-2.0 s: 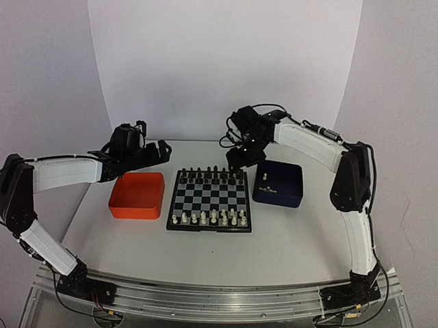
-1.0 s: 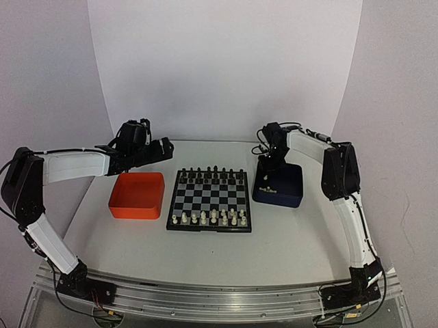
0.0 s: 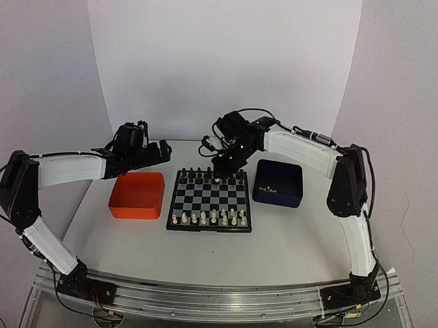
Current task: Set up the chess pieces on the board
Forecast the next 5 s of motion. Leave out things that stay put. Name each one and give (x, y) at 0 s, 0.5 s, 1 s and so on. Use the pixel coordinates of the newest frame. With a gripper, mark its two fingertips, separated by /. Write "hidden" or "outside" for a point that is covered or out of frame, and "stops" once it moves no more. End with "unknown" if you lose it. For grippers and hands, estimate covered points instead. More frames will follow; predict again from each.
white pawn: (218, 179) (207, 199) (206, 210) stops
robot's right gripper: (217, 175)/(218, 174) (204, 198)/(205, 198) (203, 207)/(204, 207) (203, 210)/(205, 209) (200, 208)/(204, 205) (201, 209)/(204, 206) (201, 209)/(207, 204) (202, 207)/(208, 202) (205, 213)/(207, 211) (203, 214)/(208, 210) (202, 200)/(212, 193)

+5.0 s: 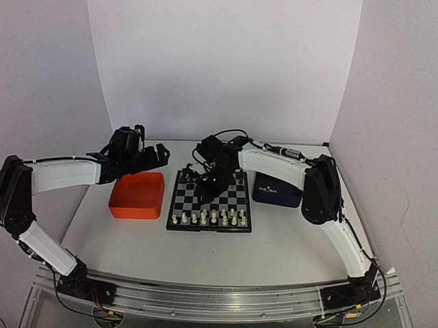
white pawn: (268, 189) (268, 189) (268, 189) (267, 189) (266, 188) (269, 171) (234, 184) (209, 202) (203, 207) (198, 208) (197, 210)
robot's left gripper: (145, 161)/(168, 154) (152, 141)/(175, 134) (149, 126)/(172, 118) (150, 131)/(172, 123) (148, 136)/(170, 129) (144, 134)/(166, 125) (147, 150)/(168, 142) (145, 156)/(167, 147) (143, 160)/(165, 152) (139, 162)/(160, 153) (139, 163)/(160, 154)
robot's right gripper: (201, 202)/(210, 196) (261, 158)/(281, 156) (268, 169)/(283, 171) (265, 188)/(274, 189) (267, 190)/(268, 190) (273, 167)/(274, 167) (238, 174)/(240, 174) (206, 205)/(207, 204) (202, 200)/(203, 199) (198, 208)/(199, 207) (196, 210)/(198, 208)

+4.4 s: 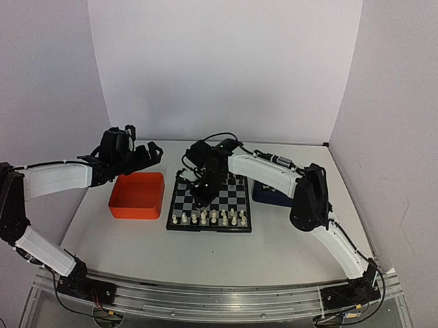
robot's left gripper: (139, 161)/(161, 152) (139, 163)/(160, 154) (139, 163)/(160, 154) (140, 163)/(161, 154) (148, 150)/(169, 143) (163, 134)/(184, 127) (164, 136)/(185, 129) (163, 138)/(183, 131) stops
robot's right gripper: (198, 206)/(199, 206) (196, 210)/(198, 208) (194, 211)/(197, 208) (192, 206)/(200, 197) (247, 150)/(266, 145) (269, 170)/(286, 167) (265, 189)/(280, 187) (269, 191)/(278, 189) (271, 190)/(276, 189) (269, 188)/(274, 187) (263, 186)/(270, 185)

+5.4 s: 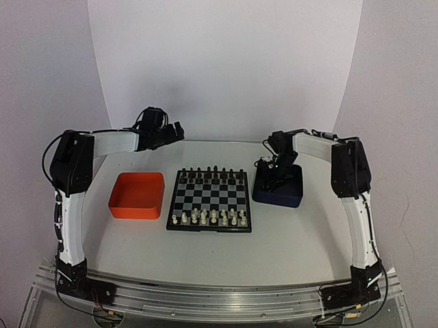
white pawn: (270, 190) (270, 188) (266, 168) (245, 172) (231, 175) (229, 176) (229, 176) (229, 176) (231, 177) (219, 174) (187, 194)
robot's left gripper: (161, 140)/(182, 132) (162, 140)/(182, 132) (166, 138)/(186, 130) (206, 151)/(209, 139) (229, 178)/(228, 170) (227, 177)/(227, 173) (227, 175)/(227, 174) (228, 175)/(228, 174) (228, 177)/(228, 175) (223, 176)/(224, 175) (181, 189)/(183, 189)
robot's right gripper: (266, 191)/(272, 190) (269, 187)/(271, 186) (264, 164)/(267, 164) (236, 177)/(235, 173) (231, 175)/(230, 171) (230, 178)/(229, 173) (230, 178)/(229, 174) (230, 178)/(228, 174) (230, 183)/(227, 173) (234, 195)/(227, 169) (242, 196)/(247, 173)

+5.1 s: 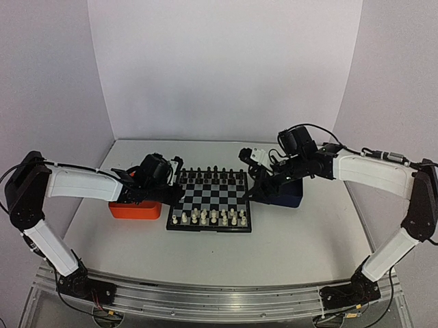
white pawn: (183, 197) (185, 209) hidden hidden hidden (188, 210) stops
robot's left gripper: (180, 194)/(182, 194) (184, 202)/(186, 203) (185, 208)/(187, 209) (185, 208)/(188, 209) (183, 208)/(189, 210) (177, 181)/(196, 184) (165, 131)/(189, 127) (164, 124)/(188, 120) (165, 122)/(187, 119) (163, 125)/(185, 122) (155, 125)/(178, 121)
robot's right gripper: (244, 196)/(250, 174) (249, 194)/(259, 173) (252, 190)/(262, 170) (252, 190)/(263, 170) (253, 190)/(264, 169) (264, 171)/(283, 161) (266, 172)/(286, 166) (267, 188)/(284, 179) (263, 192)/(271, 181) (266, 187)/(267, 187) (272, 163)/(272, 163)

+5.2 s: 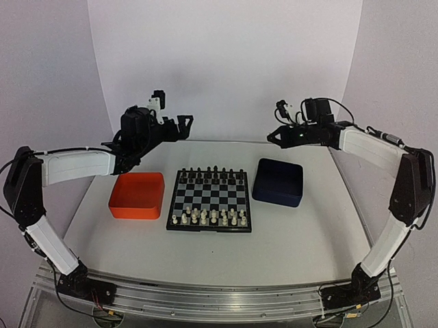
white pawn: hidden hidden (240, 151) (239, 151) (237, 152) (236, 152) (235, 152) (229, 160) (211, 183) stops
robot's left gripper: (167, 120)/(191, 119) (201, 139)/(223, 146) (221, 151)/(238, 159) (224, 155)/(240, 161) (224, 152)/(239, 156) (225, 151)/(239, 154) (223, 150)/(235, 152) (225, 150)/(236, 152) (208, 160)/(223, 160) (172, 178)/(194, 171) (159, 173)/(181, 164)
robot's right gripper: (269, 139)/(269, 139) (257, 141)/(257, 142) (240, 151)/(240, 153) (238, 151)/(238, 154) (236, 151)/(236, 155) (236, 149)/(236, 153) (234, 152)/(234, 156) (233, 154)/(233, 158) (238, 156)/(241, 164) (219, 180)/(227, 181) (214, 191)/(223, 191)

